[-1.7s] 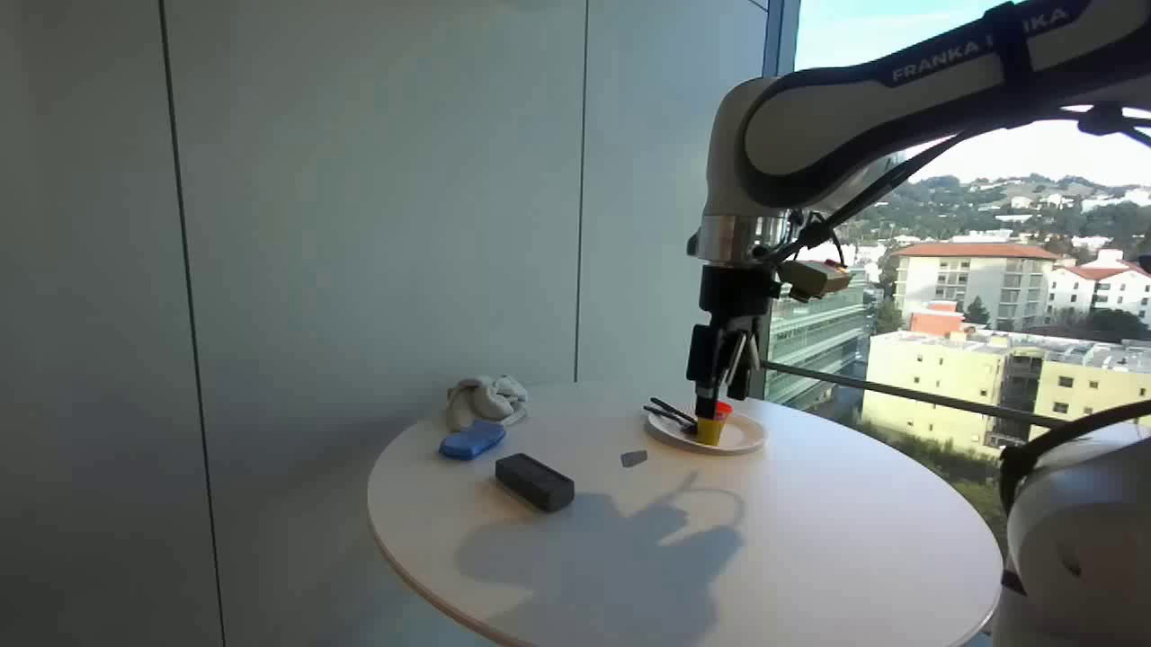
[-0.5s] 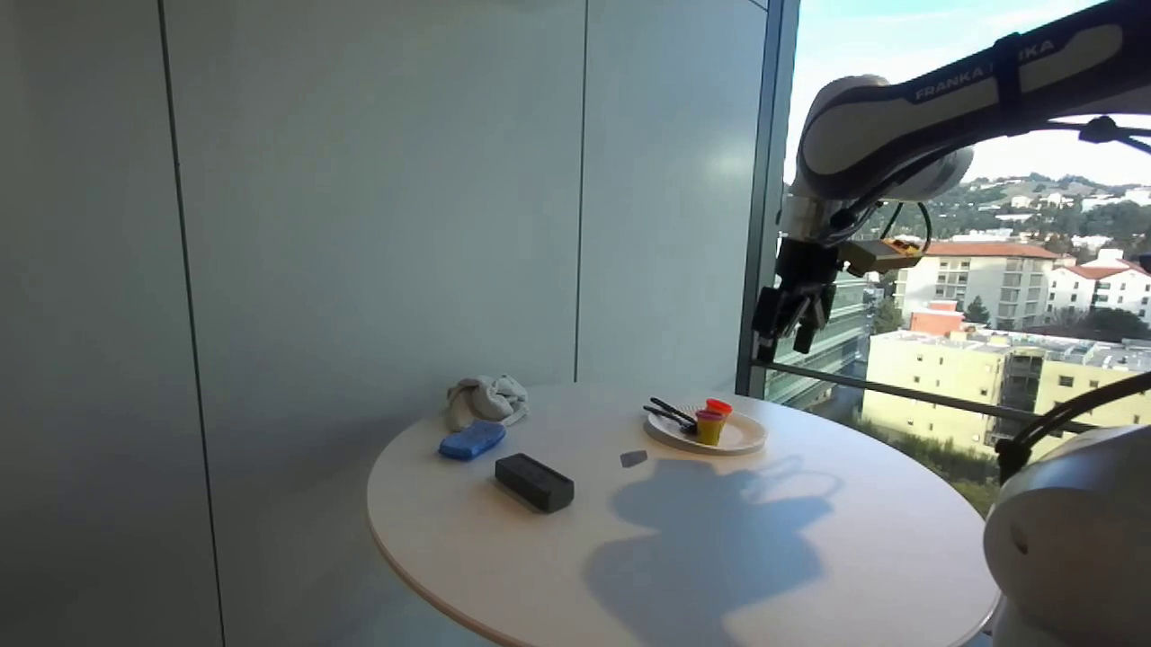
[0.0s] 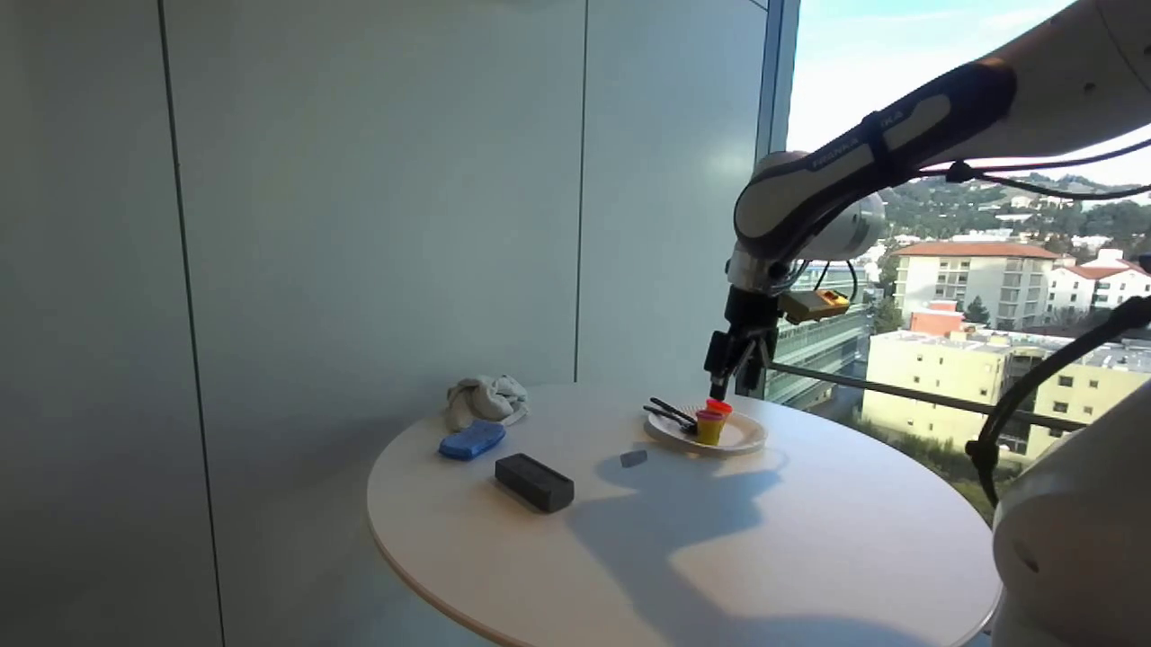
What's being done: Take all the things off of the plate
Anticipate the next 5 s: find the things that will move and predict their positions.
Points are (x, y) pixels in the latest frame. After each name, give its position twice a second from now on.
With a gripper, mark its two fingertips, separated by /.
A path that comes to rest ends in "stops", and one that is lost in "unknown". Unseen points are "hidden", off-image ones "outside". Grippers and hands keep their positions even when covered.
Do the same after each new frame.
gripper: (749, 387)/(720, 398) (740, 400)/(711, 414) (735, 387)/(705, 399) (722, 406)/(692, 416) (718, 411)/(688, 421) (730, 401)/(701, 413) (725, 409)/(693, 416) (720, 406)/(675, 411) (730, 412)/(682, 417) (730, 412)/(683, 416) (727, 423)/(682, 425)

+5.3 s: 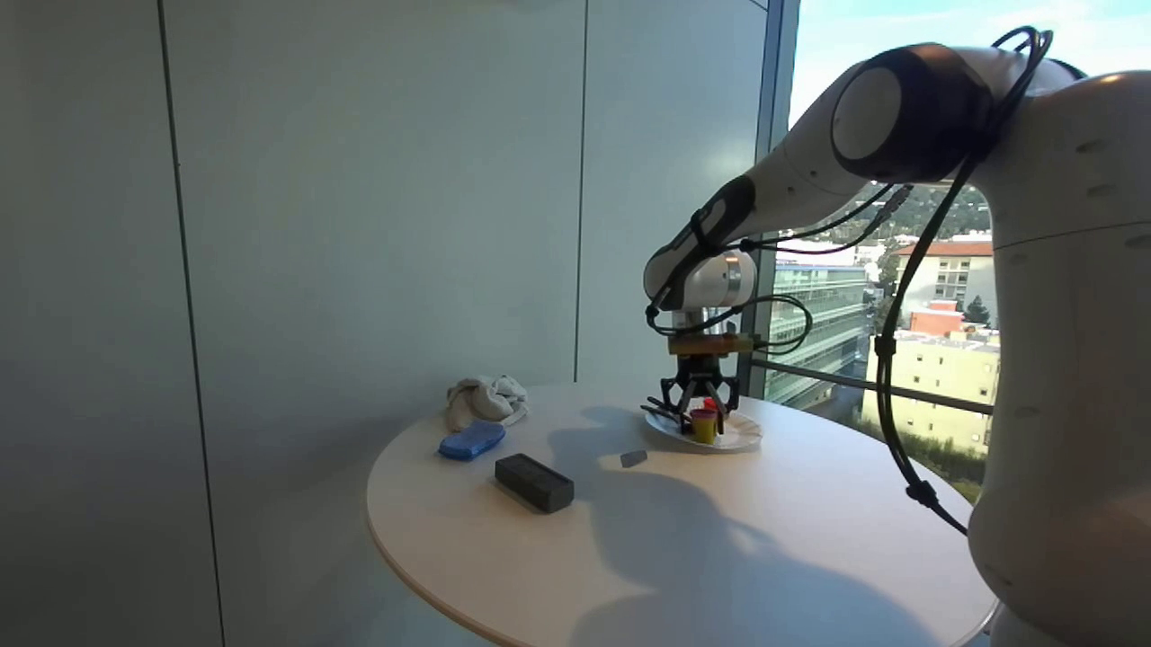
yellow tub with purple lid: (703, 426) (700, 424) (701, 372) (676, 349) (649, 403) (652, 447) (654, 473) stops
gripper: (721, 432)/(685, 434) (714, 434)/(691, 435) (712, 381)/(690, 382) (685, 353)/(663, 356) (654, 405)/(639, 413) (651, 454)/(643, 463) (657, 485)/(652, 494) (657, 478)/(650, 492) (666, 420)/(657, 440) (715, 348)/(693, 364) (731, 374)/(699, 392)

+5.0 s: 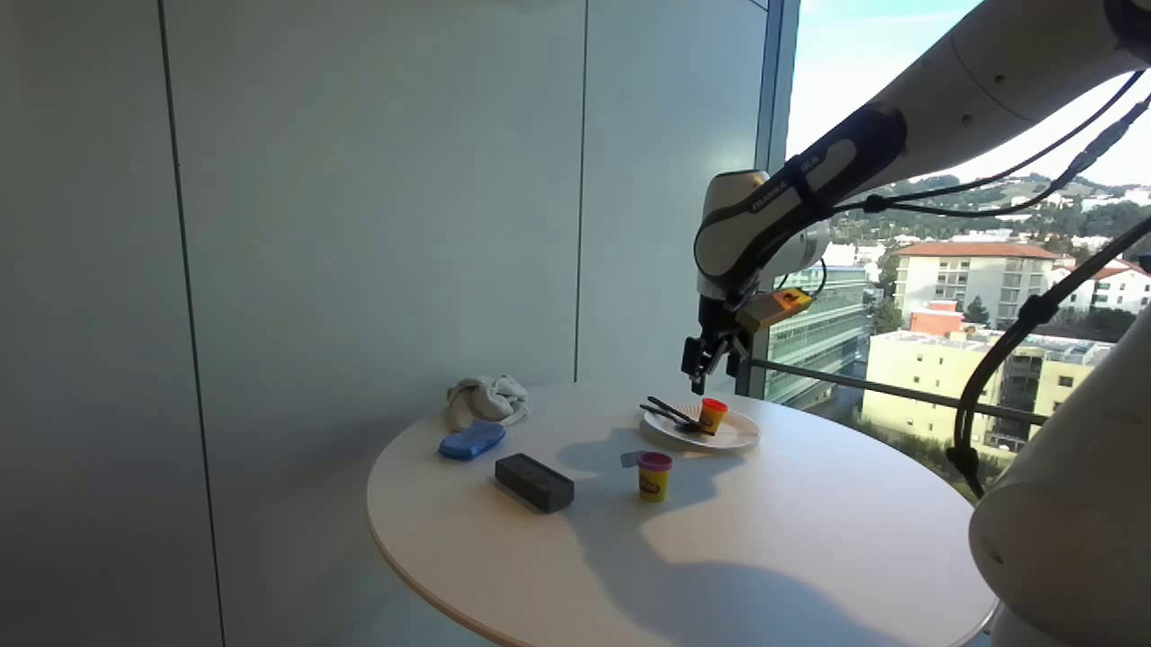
gripper: (731, 374)/(699, 392) (754, 377)/(722, 400) (738, 386)/(706, 403) (726, 398)/(695, 413) (713, 402)/(693, 411) (713, 398)/(685, 410) (703, 405)/(677, 414) (698, 416)/(684, 421) (701, 417)/(684, 423) (719, 420)/(690, 429) (715, 431)/(700, 435)

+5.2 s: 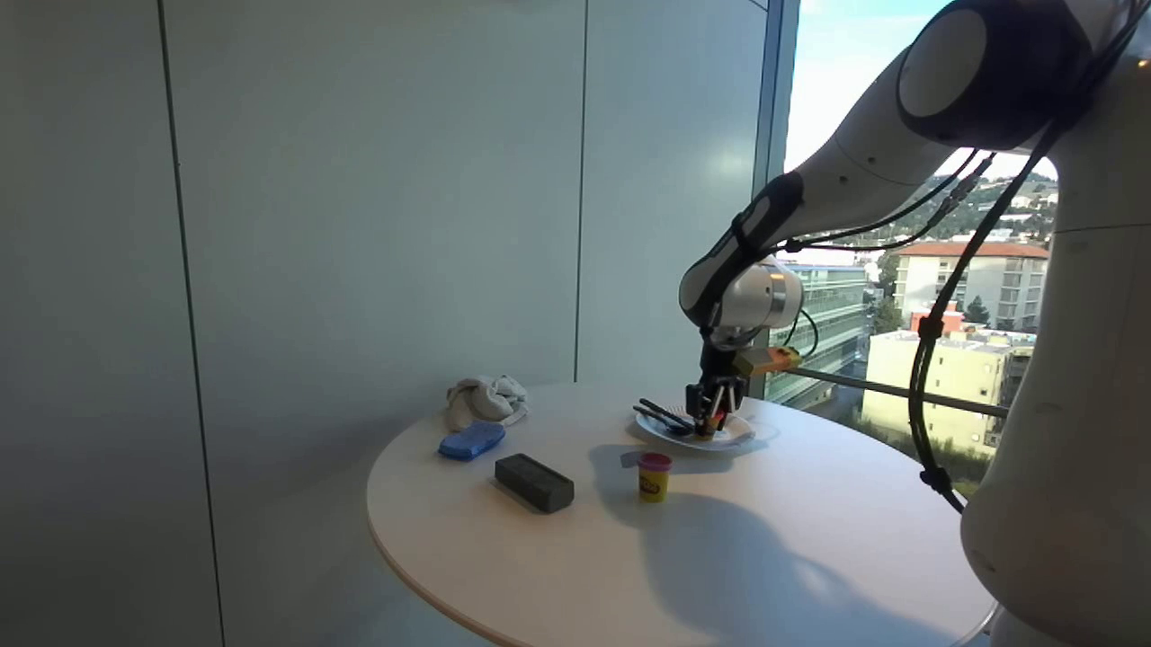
yellow tub with red lid: (710, 421) (712, 372) (672, 386) (631, 406) (633, 430) (625, 433) (618, 444) stops
gripper: (716, 430)/(701, 435) (721, 383)/(707, 389) (660, 353)/(650, 360) (637, 410)/(630, 420) (641, 436)/(634, 447) (632, 437)/(625, 448) (629, 437)/(619, 453) (633, 386)/(622, 413) (676, 339)/(659, 367) (704, 387)/(676, 405) (719, 391)/(688, 405)

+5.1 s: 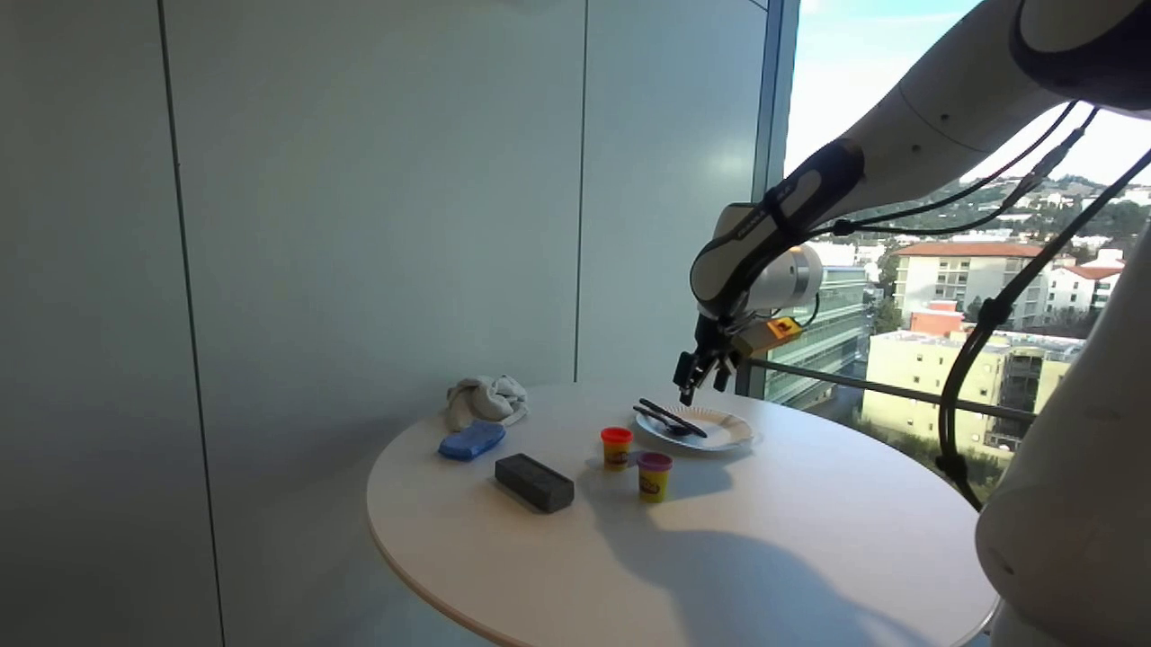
gripper: (717, 389)/(687, 403) (710, 373)/(682, 385) (723, 364)/(701, 372) (726, 363)/(705, 372) (700, 385)/(682, 394) (684, 400)/(666, 411) (680, 409)/(660, 415) (677, 407)/(655, 410) (675, 411)/(652, 414) stops

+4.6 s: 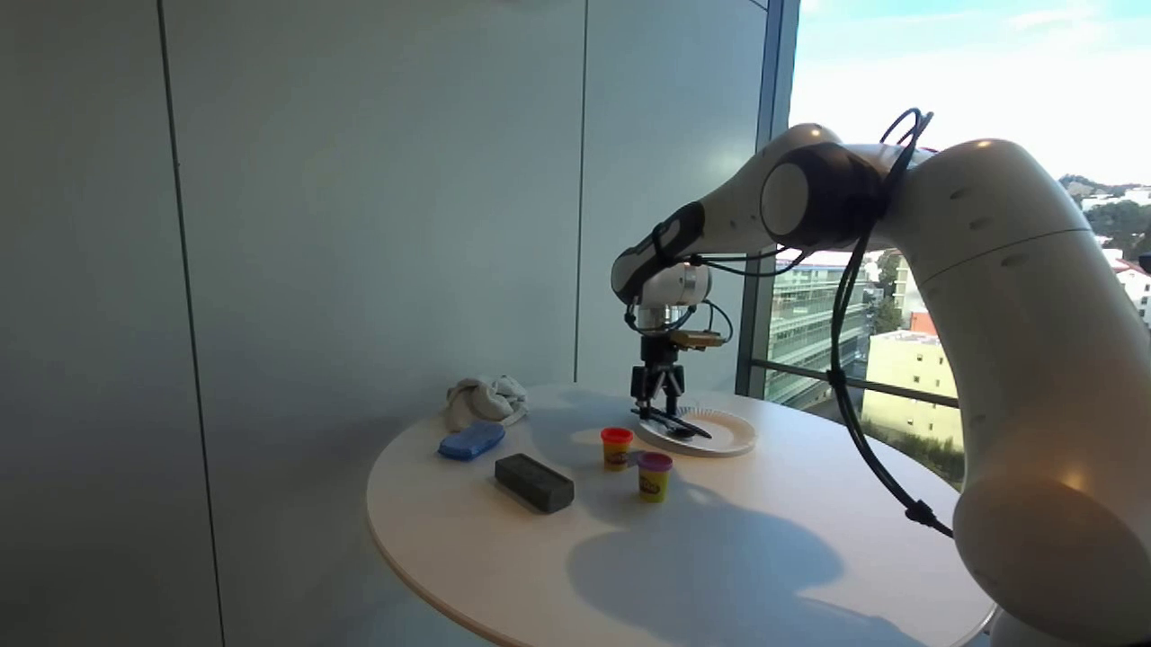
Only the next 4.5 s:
black plastic knife: (674, 419) (665, 414) (660, 412) (657, 408) (642, 390) (626, 372) (609, 362) (584, 371) (558, 379) (527, 381)
black plastic spoon: (662, 422) (655, 417) (652, 411) (651, 404) (635, 387) (618, 369) (600, 359) (575, 370) (549, 380) (516, 385)
gripper: (672, 415)/(648, 420) (667, 416)/(647, 421) (659, 418)/(652, 420) (659, 412)/(655, 413) (664, 383)/(661, 385) (636, 361)/(634, 363) (605, 364)/(605, 367) (578, 371)/(581, 374) (553, 386)/(557, 388) (516, 387)/(521, 390)

